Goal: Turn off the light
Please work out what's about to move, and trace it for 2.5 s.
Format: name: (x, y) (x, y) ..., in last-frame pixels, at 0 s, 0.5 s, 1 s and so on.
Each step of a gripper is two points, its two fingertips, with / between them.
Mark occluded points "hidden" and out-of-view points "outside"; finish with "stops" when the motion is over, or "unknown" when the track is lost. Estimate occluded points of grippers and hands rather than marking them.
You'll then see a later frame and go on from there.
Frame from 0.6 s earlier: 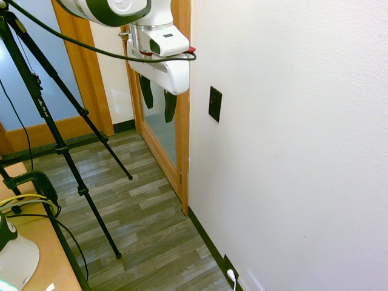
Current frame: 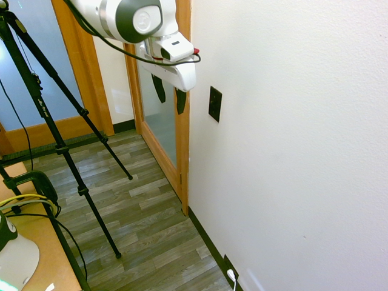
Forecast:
gripper: (184, 111)/(168, 101) (208, 106)/(196, 97) (211, 105)/(200, 96) (213, 102)/(206, 96) (213, 100)/(211, 99) (211, 105)/(211, 105)

